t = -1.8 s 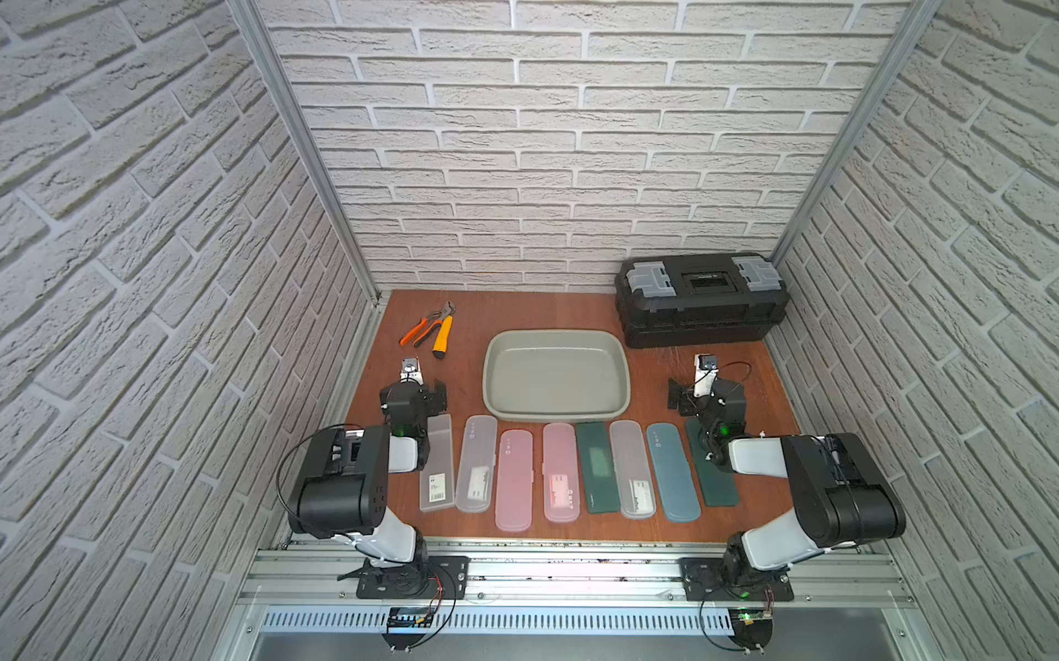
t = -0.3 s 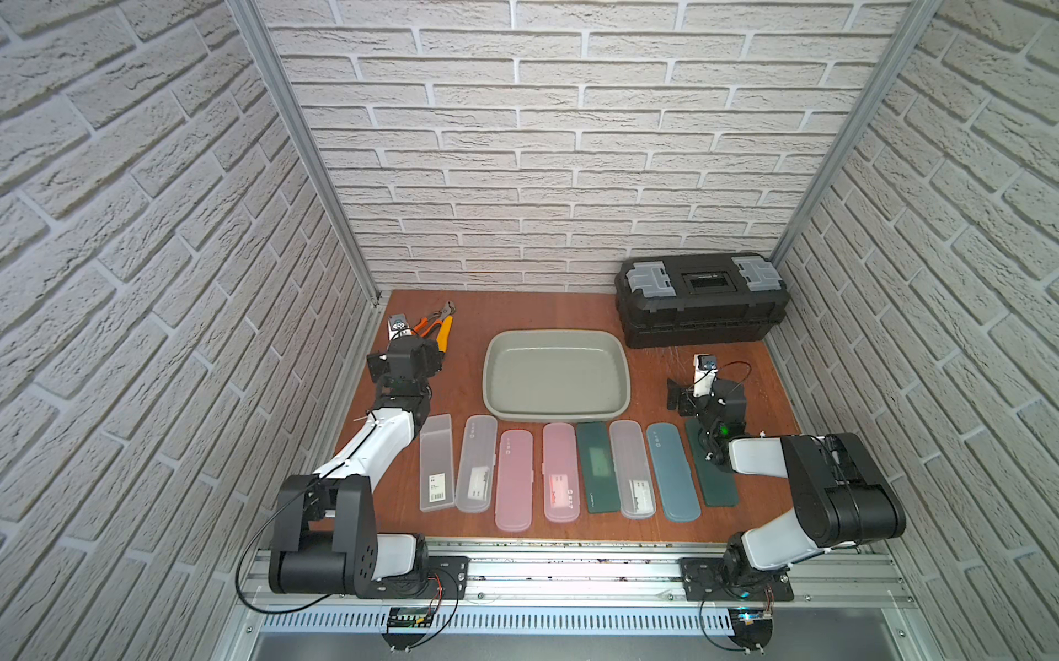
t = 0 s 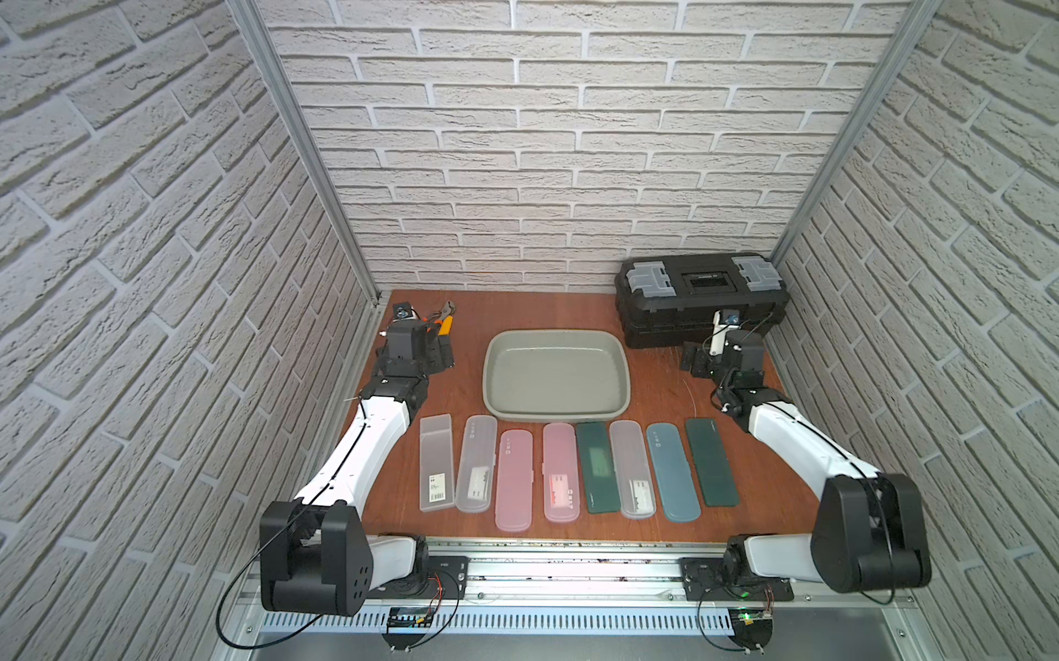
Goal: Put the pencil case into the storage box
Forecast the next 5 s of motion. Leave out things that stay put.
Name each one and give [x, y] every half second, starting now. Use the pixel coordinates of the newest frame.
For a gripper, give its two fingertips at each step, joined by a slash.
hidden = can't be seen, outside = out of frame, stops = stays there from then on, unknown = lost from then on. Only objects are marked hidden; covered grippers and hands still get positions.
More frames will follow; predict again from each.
dark green pencil case: [712, 461] [712, 461] [712, 461] [712, 460] [710, 455] [712, 445] [711, 417] [662, 380] [613, 369] [596, 372] [597, 375]
robot's left gripper: [397, 351]/[441, 342] [455, 390]/[497, 387] [464, 392]/[505, 391] [469, 391]/[510, 390] [474, 383]/[515, 383] [476, 362]/[518, 361] [480, 322]/[522, 327] [481, 322]/[518, 327] [509, 340]/[539, 346] stops
robot's right gripper: [683, 346]/[723, 349] [682, 422]/[721, 437] [689, 433]/[728, 449] [685, 431]/[721, 445] [688, 429]/[718, 439] [696, 421]/[726, 430] [704, 383]/[734, 394] [646, 341]/[674, 346] [580, 332]/[605, 334] [579, 343]/[604, 343] [582, 350]/[607, 349]

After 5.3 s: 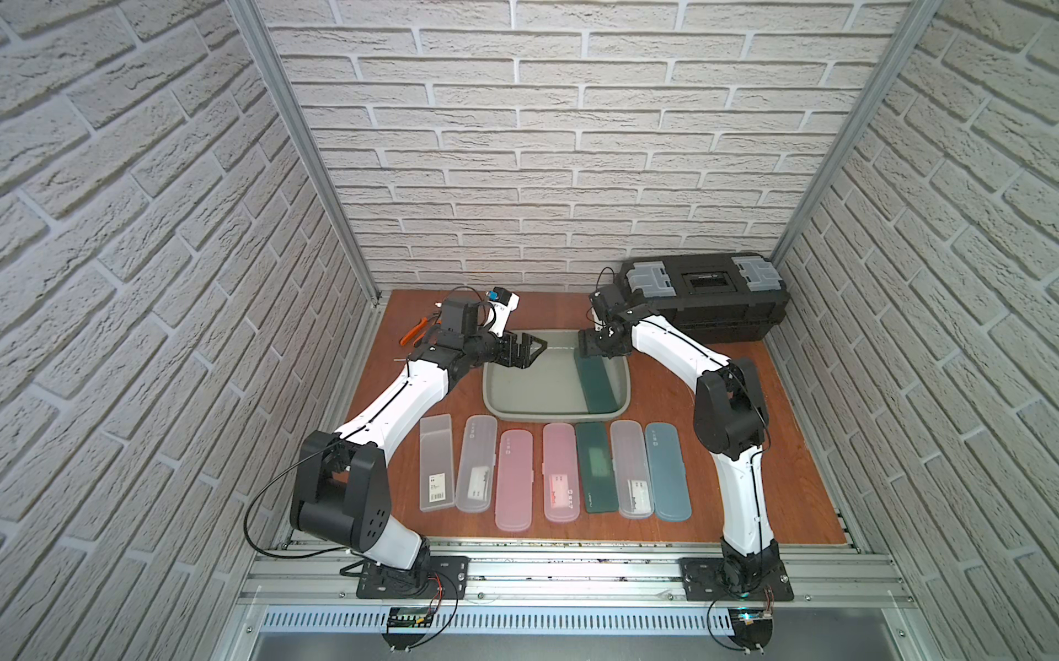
robot's left gripper: [517, 337]/[546, 345] [512, 336]/[542, 343] [497, 332]/[528, 339] [497, 332]/[529, 338] [499, 332]/[530, 339] [500, 332]/[531, 339] [501, 333]/[532, 340] [499, 352]/[536, 363] [519, 402]/[557, 412] [514, 393]/[554, 401] [515, 392]/[555, 400]
robot's right gripper: [582, 350]/[609, 348] [573, 355]/[601, 348] [575, 369]/[602, 358] [580, 369]/[606, 357] [574, 374]/[600, 362] [584, 372]/[609, 360] [582, 367]/[609, 355] [610, 376]/[642, 371] [650, 450]/[683, 454] [650, 449]/[681, 456] [646, 435]/[675, 440]

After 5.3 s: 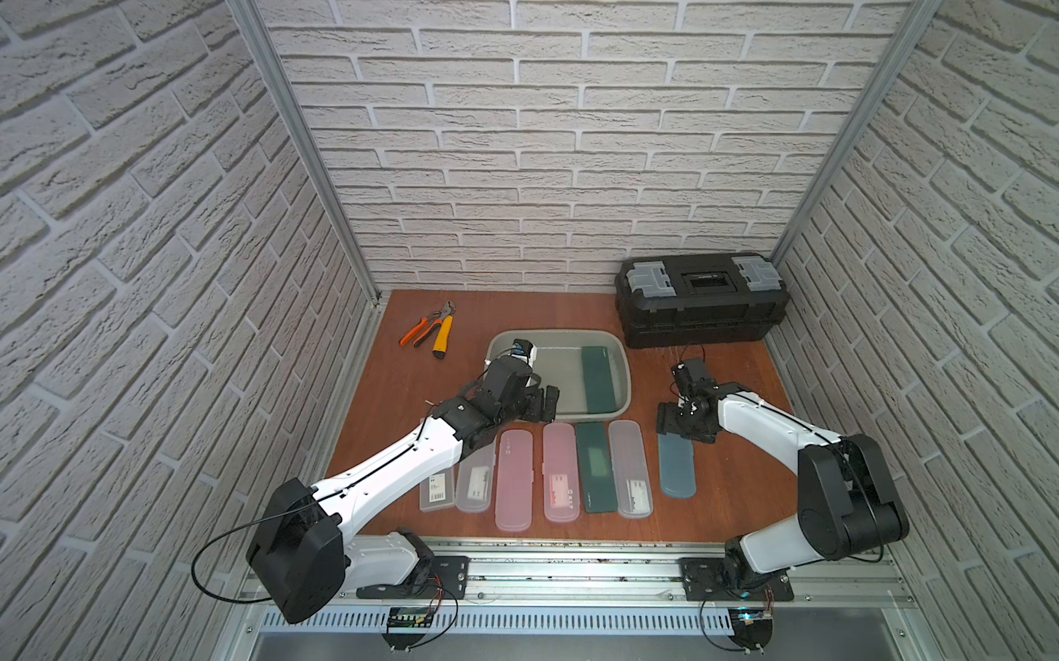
light blue pencil case: [675, 451] [675, 451] [675, 451] [676, 447] [675, 429] [658, 383] [612, 364] [578, 364] [574, 372] [570, 379] [569, 380]
robot's left gripper: [518, 386]/[558, 394] [521, 386]/[561, 394] [514, 384]/[555, 393] [512, 384]/[553, 393] [508, 372]/[549, 378] [509, 321]/[545, 325] [508, 343]/[535, 343] [496, 339]/[525, 340] [494, 337]/[523, 338] [493, 335]/[523, 336] [488, 330]/[520, 333]
robot's right gripper: [659, 427]/[690, 434] [657, 457]/[697, 466] [656, 471]/[695, 480] [656, 470]/[689, 476] [660, 451]/[694, 456] [643, 403]/[676, 407] [597, 384]/[627, 383] [559, 384]/[587, 382] [560, 386]/[588, 385] [559, 389]/[591, 388] [558, 375]/[588, 372]

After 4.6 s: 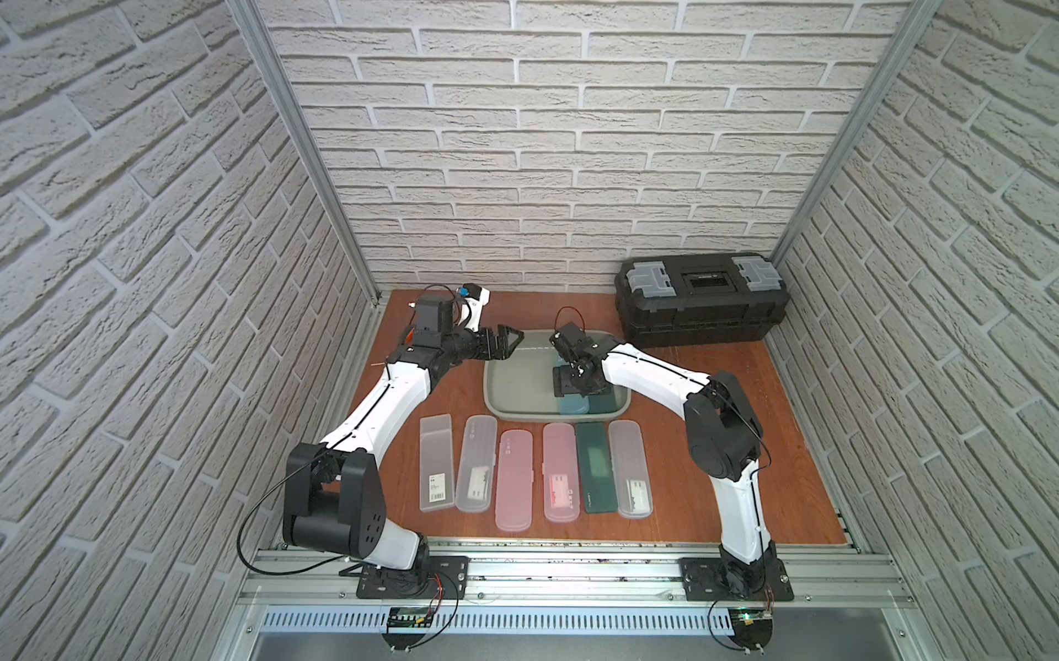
robot's left gripper: [493, 334]/[523, 336] [487, 329]/[518, 332] [485, 333]/[518, 337] [487, 335]/[519, 339] [487, 336]/[519, 340] [486, 337]/[519, 340] [488, 337]/[520, 341] [491, 342]/[525, 346] [518, 385]/[556, 394] [499, 403]/[539, 405] [498, 401]/[538, 403]
robot's right gripper: [560, 388]/[592, 387] [554, 369]/[584, 365] [564, 397]/[591, 391] [561, 396]/[586, 390] [555, 391]/[580, 386] [550, 375]/[581, 367] [555, 385]/[585, 374] [551, 371]/[584, 362] [611, 411]/[647, 407] [617, 463]/[649, 461] [608, 454]/[639, 454]

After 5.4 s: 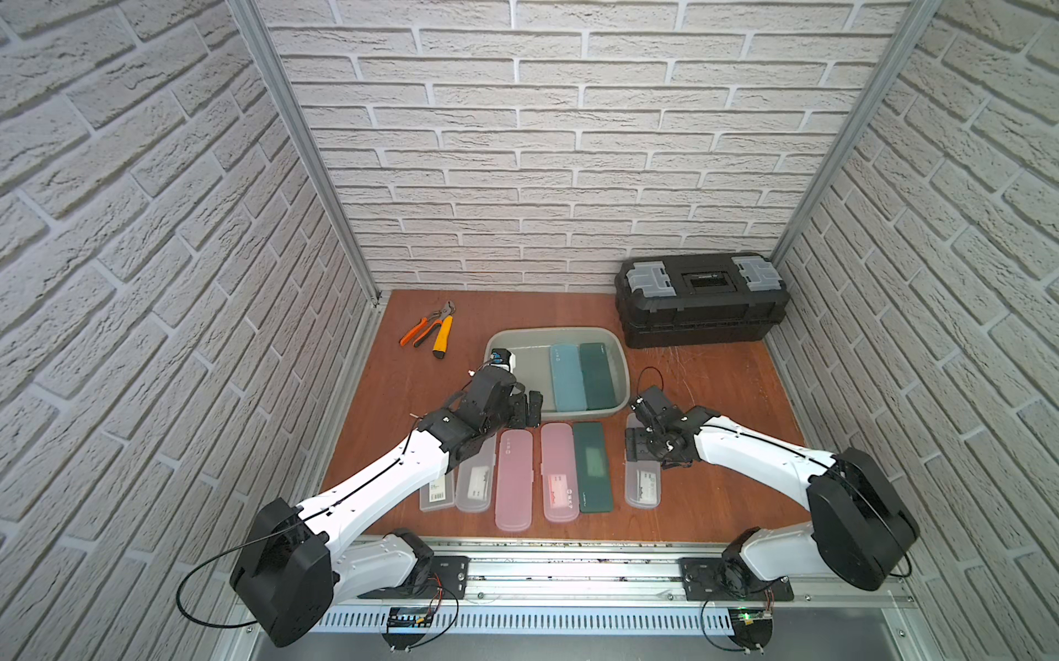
clear pencil case with label: [642, 461] [642, 461] [642, 461] [643, 460] [647, 447] [639, 400] [561, 362] [546, 372] [542, 376] stops
robot's left gripper: [501, 396]/[541, 399] [500, 399]/[540, 401] [498, 399]/[538, 400] [500, 403]/[540, 404] [504, 387]/[546, 390] [467, 355]/[509, 352] [470, 350]/[507, 351] [452, 352]/[489, 350] stops
robot's right gripper: [629, 450]/[665, 450] [630, 473]/[667, 476] [623, 481]/[661, 483] [625, 484]/[659, 485] [634, 477]/[668, 479] [620, 426]/[654, 427] [547, 387]/[578, 384] [531, 396]/[560, 393] [522, 394]/[553, 391] [524, 389]/[554, 384] [524, 385]/[556, 378]

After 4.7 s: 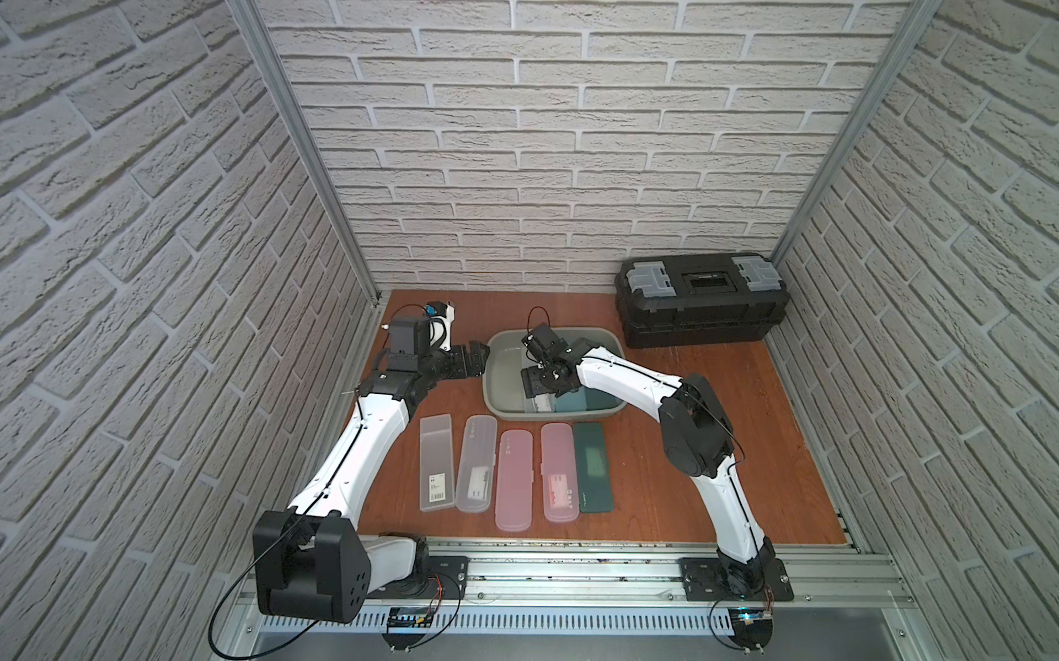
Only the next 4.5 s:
robot's left gripper: [452, 352]/[489, 350] [453, 352]/[490, 351] [455, 353]/[493, 352] [455, 352]/[493, 353] [465, 365]/[504, 366] [469, 406]/[508, 401] [474, 405]/[515, 400] [467, 399]/[509, 395] stops
robot's right gripper: [528, 387]/[556, 382] [516, 379]/[548, 370] [520, 382]/[551, 372] [527, 371]/[558, 364] [565, 379]/[600, 373] [587, 471]/[619, 466] [590, 477]/[621, 472] [593, 480]/[627, 473] [585, 479]/[618, 471] [612, 475]/[646, 468]

